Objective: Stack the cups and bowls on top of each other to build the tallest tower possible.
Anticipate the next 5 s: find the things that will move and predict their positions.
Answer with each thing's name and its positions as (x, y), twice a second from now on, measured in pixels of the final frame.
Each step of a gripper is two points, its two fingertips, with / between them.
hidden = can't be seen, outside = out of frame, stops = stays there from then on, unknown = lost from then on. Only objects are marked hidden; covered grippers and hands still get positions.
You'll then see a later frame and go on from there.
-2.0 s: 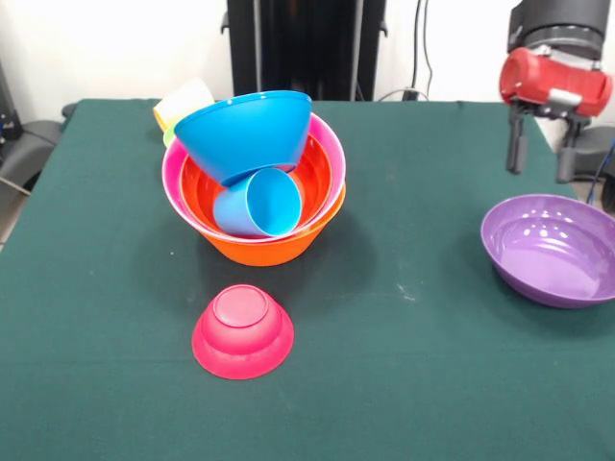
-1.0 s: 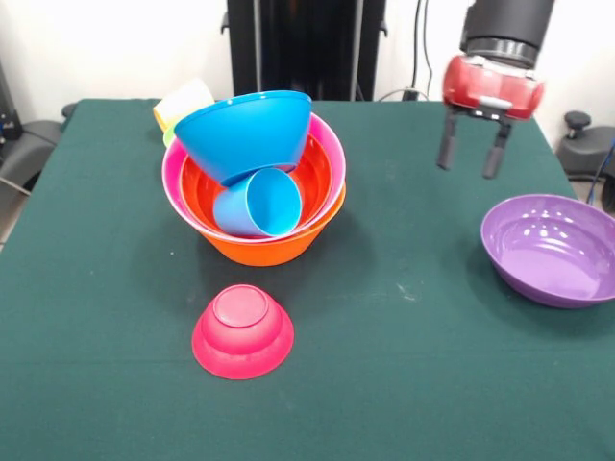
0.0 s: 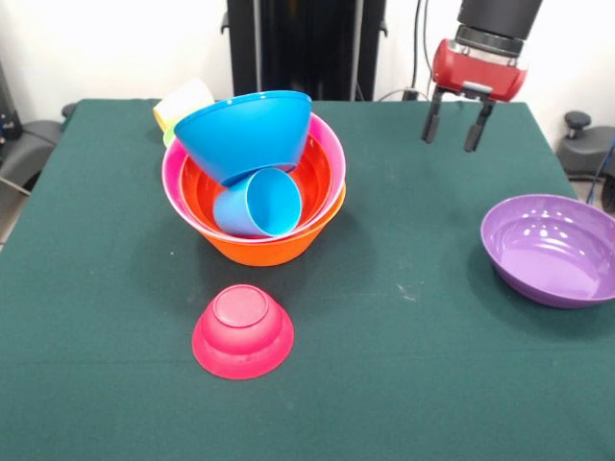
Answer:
gripper: (466, 150)/(435, 142) (499, 149)/(468, 144) (527, 153)/(492, 152) (506, 161)/(472, 161) (515, 161)/(484, 162) (507, 170)/(480, 172) (499, 172)/(473, 172) (482, 122)/(454, 116) (469, 105)/(439, 96) (451, 104)/(418, 94) (444, 106)/(411, 96)

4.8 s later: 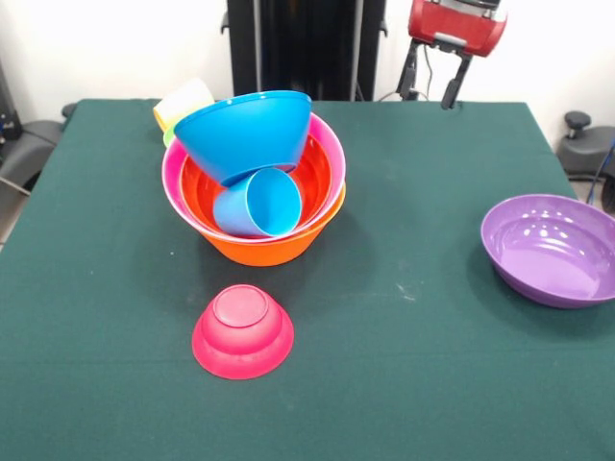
gripper: (443, 106)/(411, 97) (453, 104)/(418, 97) (434, 106)/(395, 101) (433, 129)/(391, 124) (470, 130)/(430, 129) (486, 108)/(449, 108) (450, 142)/(411, 140) (450, 194)/(415, 192) (451, 212)/(420, 212) (454, 214)/(424, 214) (452, 210)/(422, 210)

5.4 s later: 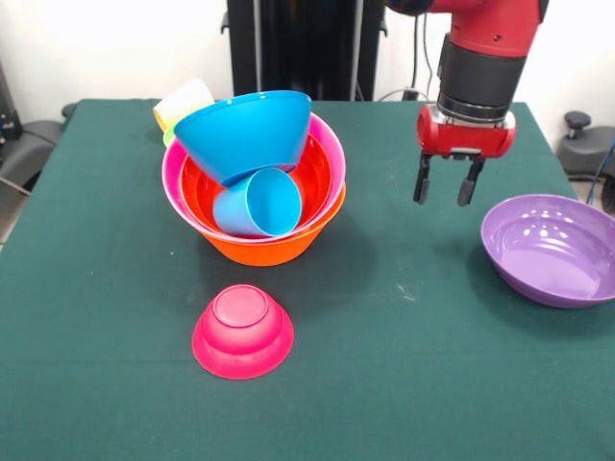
purple bowl: (556, 251) (556, 251) (556, 251) (556, 251) (556, 251) (556, 251) (557, 249) (562, 243) (566, 238) (571, 233) (580, 226)
gripper: (461, 204)/(429, 203) (450, 201)/(417, 197) (423, 199)/(390, 193) (439, 207)/(405, 203) (467, 216)/(434, 215) (484, 221)/(451, 221) (498, 222)/(464, 223) (516, 231)/(483, 233) (522, 272)/(495, 275) (517, 283)/(517, 283) (533, 280)/(517, 282)

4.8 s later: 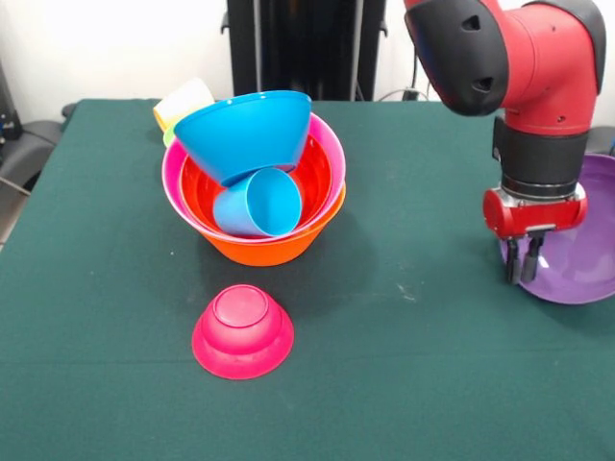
purple bowl: (576, 229) (586, 224) (586, 225) (582, 236) (576, 248) stops
gripper: (524, 282)/(524, 282) (540, 277)/(509, 281) (533, 276)/(520, 278) (520, 272)/(520, 272) (526, 258)/(526, 258) (472, 209)/(472, 209) (461, 177)/(425, 175) (525, 172)/(483, 172) (541, 179)/(501, 180) (519, 190)/(481, 191) (533, 210)/(496, 211)

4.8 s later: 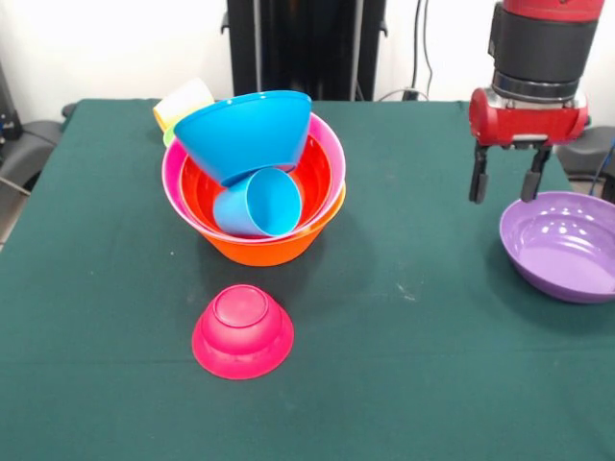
purple bowl: (576, 247) (577, 247) (567, 241) (571, 262) (558, 259) (529, 190) (545, 206) (548, 239) (455, 191) (394, 104) (378, 58)
gripper: (526, 200)/(488, 201) (539, 235)/(504, 236) (511, 268)/(489, 269) (507, 277)/(498, 277) (502, 245)/(500, 245) (451, 159)/(451, 159) (441, 157)/(441, 157) (483, 212)/(483, 212) (359, 162)/(359, 162) (310, 74)/(310, 74) (308, 22)/(308, 22)

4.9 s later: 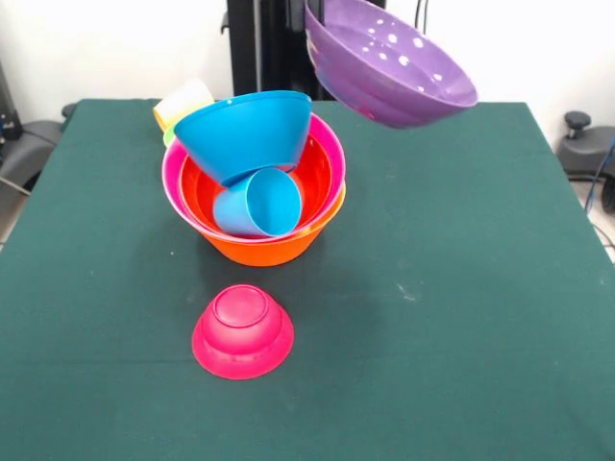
purple bowl: (389, 61) (335, 47) (289, 39) (293, 44) (296, 50) (304, 57) (308, 65) (316, 64) (314, 57) (307, 48) (306, 41)
gripper: (310, 35)/(310, 35) (274, 11)/(274, 11) (209, 1)/(209, 1) (209, 8)/(209, 8) (215, 11)/(215, 11) (227, 24)/(227, 24) (236, 39)/(236, 39) (238, 36)/(238, 36) (246, 32)/(246, 32) (229, 19)/(229, 19) (226, 8)/(226, 8)

